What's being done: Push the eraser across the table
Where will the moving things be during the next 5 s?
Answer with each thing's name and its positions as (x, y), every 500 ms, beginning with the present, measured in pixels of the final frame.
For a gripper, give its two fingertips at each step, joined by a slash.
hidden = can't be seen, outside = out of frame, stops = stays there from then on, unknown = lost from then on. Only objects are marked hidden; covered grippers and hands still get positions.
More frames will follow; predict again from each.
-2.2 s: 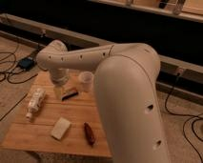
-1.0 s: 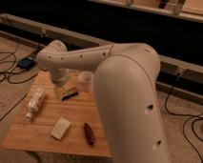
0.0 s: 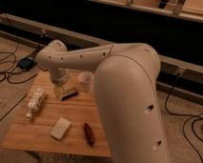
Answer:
black and brown eraser: (69, 94) (69, 94) (69, 94) (69, 94) (69, 94) (69, 94) (69, 94) (68, 95) (66, 97) (63, 100) (60, 103)
robot's right gripper: (60, 101)/(68, 82) (60, 99)/(67, 81) (60, 95)/(65, 78) (61, 96)/(64, 80) (64, 97)/(67, 82) (66, 101)/(68, 86) (67, 103)/(69, 90) (67, 105)/(70, 92) (66, 108)/(68, 95) (64, 111)/(65, 98) (60, 114)/(61, 101)

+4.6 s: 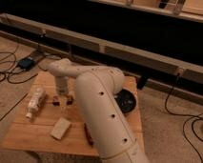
black and brown eraser: (63, 101) (59, 103) (57, 106) (56, 108) (54, 110) (54, 111) (53, 112) (52, 114) (50, 116) (49, 119) (48, 125)
beige rectangular sponge: (61, 128) (61, 128) (61, 128) (61, 128) (61, 128) (61, 128) (61, 128) (61, 128) (61, 128) (61, 129) (62, 133)
robot's right gripper: (63, 112)/(65, 99) (60, 114)/(61, 101) (57, 118)/(57, 104) (55, 120)/(55, 106) (54, 121)/(55, 108) (55, 122)/(55, 109) (54, 123)/(54, 110) (52, 125)/(53, 112) (50, 127)/(51, 114) (48, 131)/(49, 117) (45, 138)/(48, 123)

